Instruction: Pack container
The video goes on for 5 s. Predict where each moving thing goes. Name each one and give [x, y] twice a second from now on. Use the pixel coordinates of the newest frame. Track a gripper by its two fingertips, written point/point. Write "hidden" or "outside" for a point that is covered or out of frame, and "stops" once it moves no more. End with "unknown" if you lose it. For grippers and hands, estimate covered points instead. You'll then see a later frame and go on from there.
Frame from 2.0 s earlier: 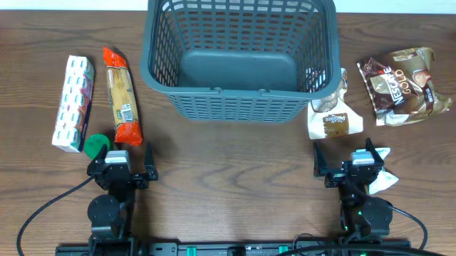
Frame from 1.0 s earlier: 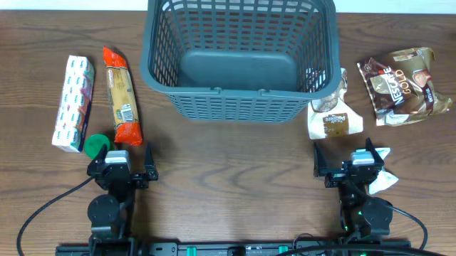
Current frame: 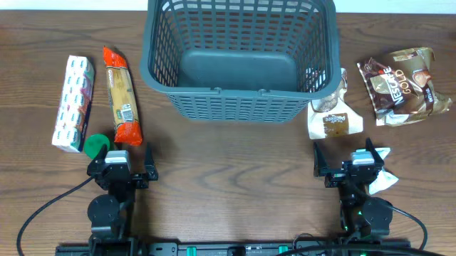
white and brown snack pouch: [332, 105] [332, 105] [332, 105] [332, 105] [332, 105] [332, 105] [332, 105] [332, 105] [332, 105] [334, 105] [343, 92]
right gripper: [316, 143]/[369, 139] [316, 142]/[370, 139] [336, 129]/[379, 121] [383, 99]/[397, 75] [393, 75]/[390, 50] [370, 73]/[370, 55] [349, 79]/[351, 61] [337, 86]/[336, 62] [325, 98]/[326, 71] [322, 100]/[325, 84] [334, 89]/[337, 75]

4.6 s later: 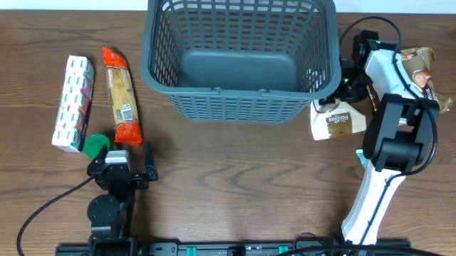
white and brown snack pouch: [334, 105] [345, 88] [356, 72] [325, 55] [284, 37] [249, 31] [240, 66] [247, 68] stops
right gripper: [322, 100]/[325, 87] [338, 86]/[340, 73] [353, 72]/[355, 58] [328, 60]/[327, 45] [293, 47]/[290, 33] [261, 43]/[255, 29] [242, 71]/[233, 52] [236, 78]/[226, 40] [302, 67]/[298, 34] [371, 69]/[376, 39] [384, 103]/[392, 73]

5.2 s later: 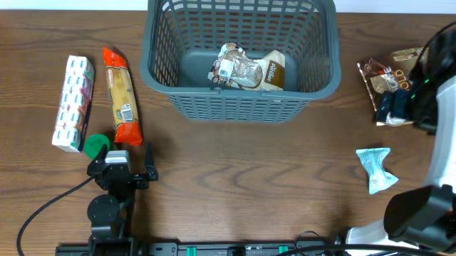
small light teal packet: [377, 170] [377, 170] [377, 170] [373, 169] [369, 169] [366, 169] [368, 87] [324, 21] [258, 38] [229, 91] [224, 102]
right gripper: [378, 122]/[385, 94] [348, 151]/[388, 153] [353, 152]/[390, 154] [355, 157]/[384, 159] [356, 162]/[377, 164] [358, 166]/[370, 169] [366, 86]/[369, 83] [324, 30]/[315, 14] [263, 38]/[255, 13] [246, 60]/[246, 14] [328, 68]/[333, 28]

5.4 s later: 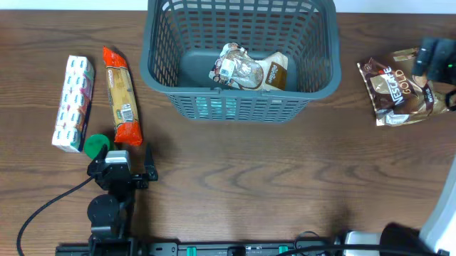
brown Nescafe Gold bag: [403, 86] [403, 86] [403, 86] [403, 86] [403, 87] [403, 87] [401, 86] [393, 83] [380, 72] [336, 51] [292, 29]
right gripper: [415, 73]/[423, 41] [411, 83]/[419, 56] [406, 90]/[413, 66] [403, 93]/[409, 71] [394, 96]/[400, 73] [389, 100]/[397, 76] [390, 101]/[401, 79] [386, 99]/[398, 78] [374, 85]/[385, 67] [342, 64]/[345, 46] [309, 43]/[305, 25]

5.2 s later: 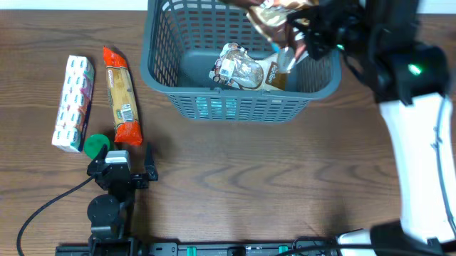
brown Nescafe Gold bag: [274, 20] [261, 33] [254, 47] [255, 57] [253, 61] [252, 65] stops
left gripper: [105, 145]/[149, 144] [105, 145]/[149, 144] [105, 145]/[149, 144] [105, 145]/[149, 144] [105, 145]/[149, 144] [105, 145]/[149, 144] [105, 145]/[149, 144] [83, 154]/[133, 153] [61, 121]/[119, 120] [64, 100]/[121, 96] [76, 73]/[125, 67]
right gripper: [296, 34]/[289, 17] [279, 47]/[277, 30] [264, 60]/[267, 34] [283, 66]/[289, 28] [341, 65]/[353, 28] [399, 64]/[418, 27] [423, 84]/[445, 56] [427, 87]/[450, 61] stops

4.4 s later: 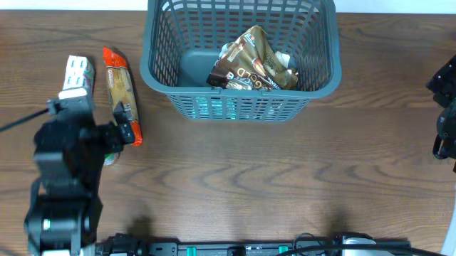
orange spaghetti packet: [122, 96] [122, 96] [122, 96] [122, 96] [122, 96] [117, 91] [110, 83] [103, 75] [84, 31] [119, 5] [188, 12]
left gripper: [61, 107]/[120, 104] [73, 71]/[124, 65] [87, 78]/[128, 74] [94, 86]/[135, 82] [102, 95]/[142, 90] [101, 90]/[134, 86] [97, 83]/[123, 79] [93, 77]/[113, 73] [67, 30]/[95, 28] [102, 0]/[139, 3] [181, 6]/[206, 19]

